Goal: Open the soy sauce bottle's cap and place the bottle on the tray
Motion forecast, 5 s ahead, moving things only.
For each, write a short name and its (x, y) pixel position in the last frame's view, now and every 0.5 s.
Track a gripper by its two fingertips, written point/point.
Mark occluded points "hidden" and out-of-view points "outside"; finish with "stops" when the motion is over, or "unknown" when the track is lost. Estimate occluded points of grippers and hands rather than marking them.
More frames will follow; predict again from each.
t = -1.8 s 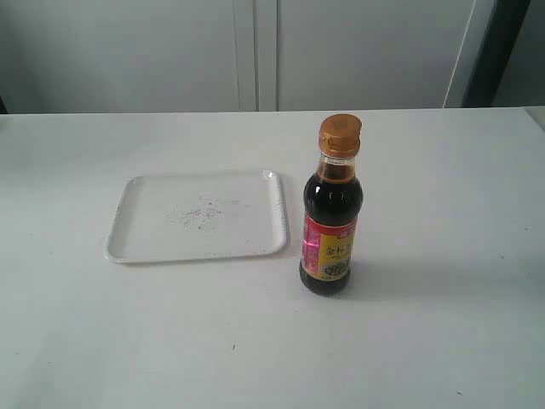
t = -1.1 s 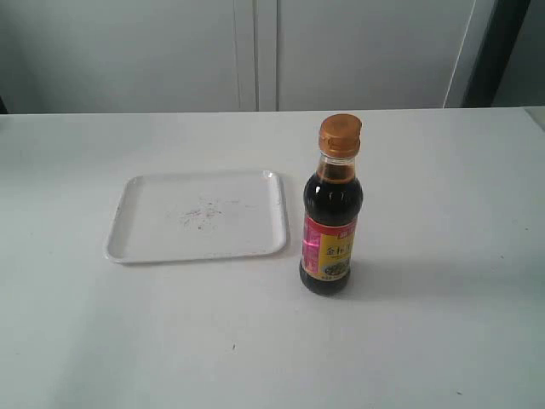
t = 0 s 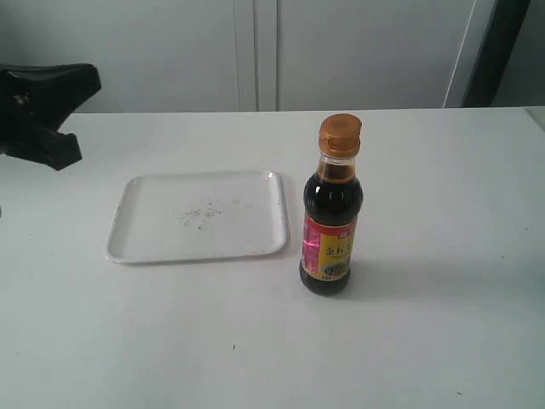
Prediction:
soy sauce bottle with orange flip cap: (331, 207) (331, 207) (331, 207) (331, 207) (331, 207) (338, 210) (344, 212) (342, 211) stops
robot's left gripper: (93, 70)/(96, 71) (192, 61)/(199, 66) (291, 64)/(339, 109) (329, 92)/(375, 136) (334, 128)/(376, 169) (333, 154)/(375, 192) (347, 180)/(392, 227) (344, 194)/(387, 242) (349, 203)/(379, 235) stops

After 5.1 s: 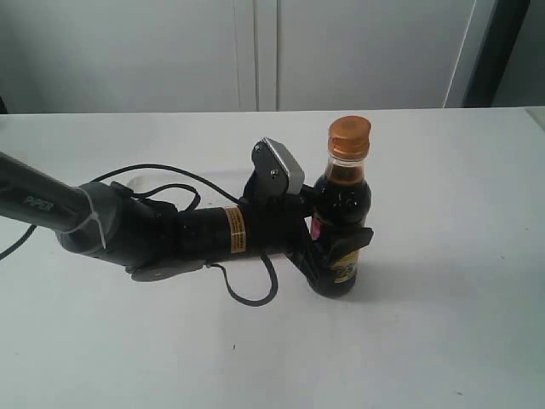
robot's right gripper: outside outside outside (527, 39)/(527, 39) (446, 94)/(446, 93) (394, 132)/(394, 132) (370, 132)/(370, 132) (366, 135)/(366, 135) (358, 128)/(358, 128) (330, 63)/(330, 63) (369, 39)/(369, 39)

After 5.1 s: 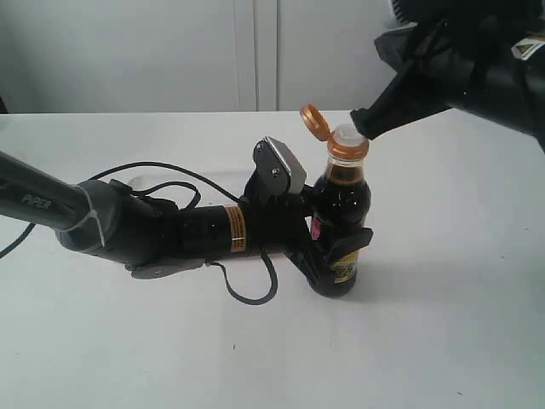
soy sauce bottle with orange flip cap: (340, 209) (340, 209) (340, 209) (331, 208) (319, 188) (284, 164) (233, 144) (183, 124) (178, 130) (184, 141) (189, 150)
robot's left gripper: (346, 207)/(376, 241) (346, 207)/(376, 241) (345, 206)/(375, 240) (344, 200)/(375, 232) (326, 187)/(360, 217) (303, 141)/(341, 173) (229, 102)/(265, 122) (188, 117)/(223, 137) (192, 122)/(226, 139) (196, 141)/(228, 159) (202, 152)/(233, 172)
robot's right gripper: (381, 43)/(381, 43) (431, 126)/(431, 126) (485, 229)/(485, 229) (458, 197)/(458, 197) (447, 190)/(447, 190) (447, 190)/(447, 190) stops

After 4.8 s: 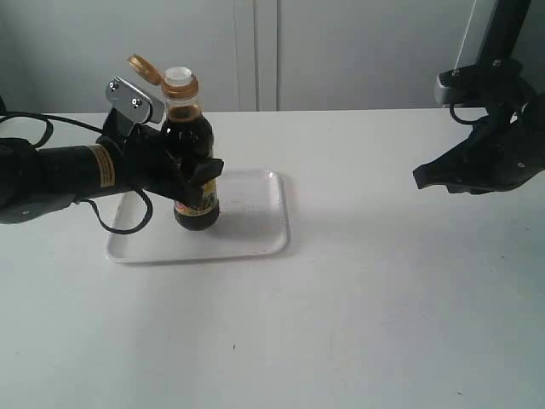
soy sauce bottle with orange flip cap: (188, 148) (189, 153) (190, 157) stops
robot's left gripper: (198, 143)/(230, 162) (203, 153)/(233, 173) (200, 156)/(231, 173) (197, 153)/(236, 177) (187, 137)/(227, 166) (173, 115)/(216, 147) (160, 81)/(209, 113) (157, 24)/(210, 47) (39, 32)/(42, 34) outside outside
robot's right gripper: (445, 187)/(445, 187) (445, 187)/(445, 187) (445, 187)/(445, 187) (445, 187)/(445, 187) (445, 190)/(445, 190) (445, 190)/(445, 190) (445, 190)/(445, 190) (445, 190)/(445, 190) (450, 173)/(450, 172) (456, 166)/(456, 166) (480, 230)/(480, 230)

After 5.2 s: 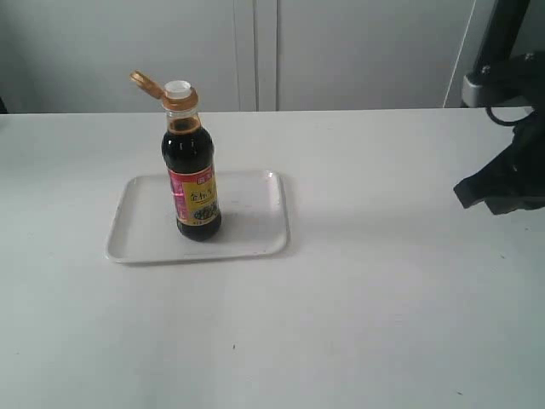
robot's right gripper: (486, 209)/(487, 209) outside outside outside outside stops

